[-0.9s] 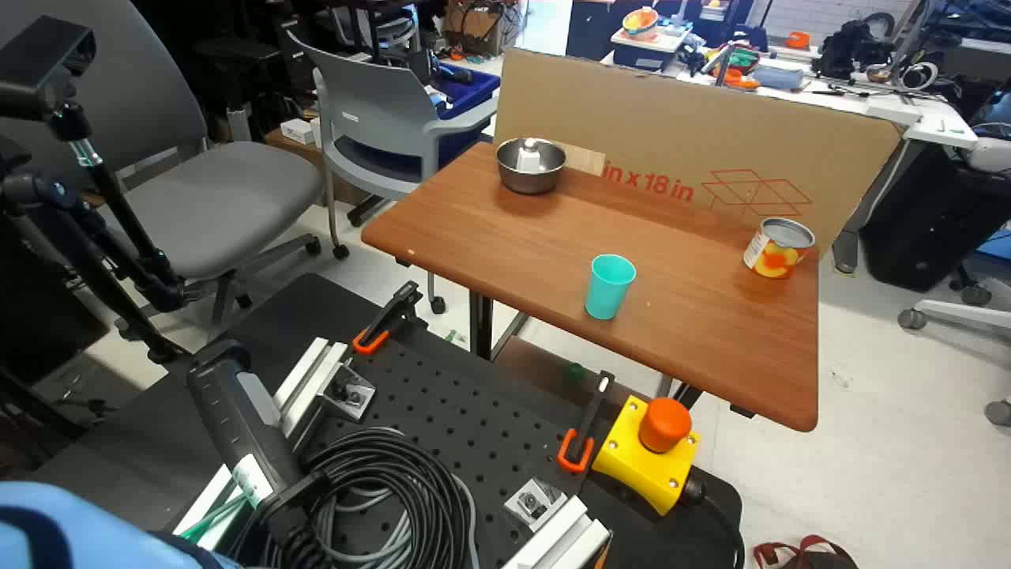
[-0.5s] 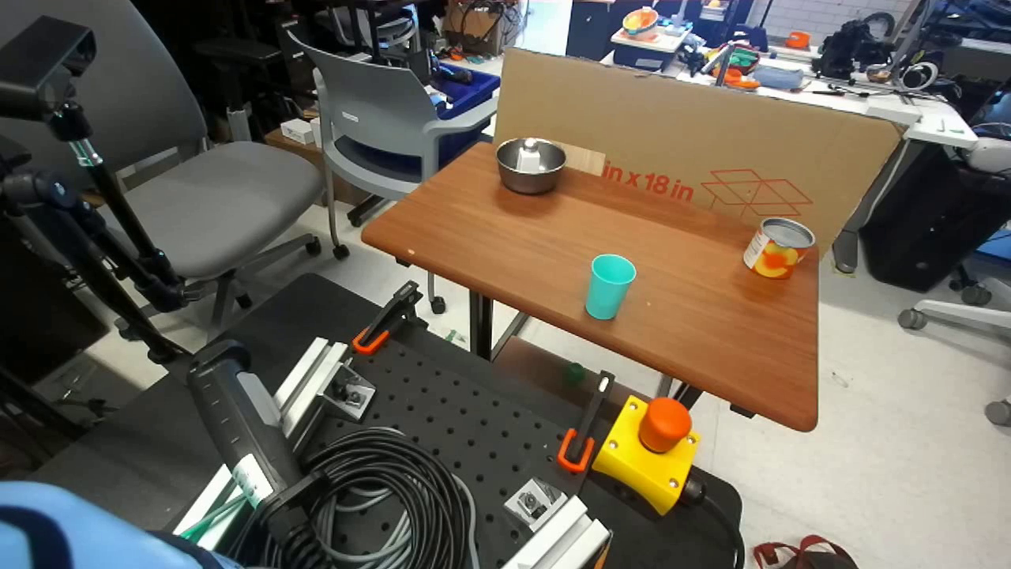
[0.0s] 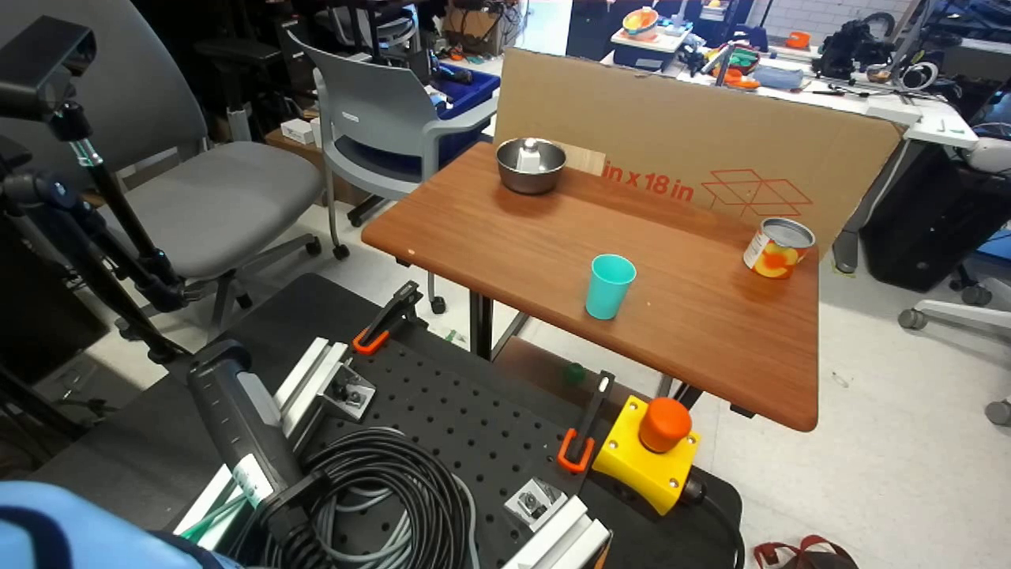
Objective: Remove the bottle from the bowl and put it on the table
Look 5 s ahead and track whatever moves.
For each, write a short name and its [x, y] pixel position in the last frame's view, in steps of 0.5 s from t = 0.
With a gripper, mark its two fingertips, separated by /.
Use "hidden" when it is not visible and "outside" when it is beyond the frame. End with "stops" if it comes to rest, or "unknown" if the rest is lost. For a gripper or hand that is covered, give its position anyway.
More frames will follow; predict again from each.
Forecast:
small white bottle: [529, 161] [529, 161] [529, 161] [529, 161] [529, 161] [529, 161] [523, 140] [513, 86] [496, 145] [495, 211] [499, 222]
gripper: [591, 20]/[479, 13] [594, 88]/[522, 75] [556, 99]/[510, 85] [556, 118]/[523, 102] [549, 139]/[521, 123] [539, 155]/[522, 144] [532, 139]/[523, 134] [524, 70]/[513, 64] [511, 134]/[498, 129] [508, 199]/[495, 195] [511, 208]/[496, 205]

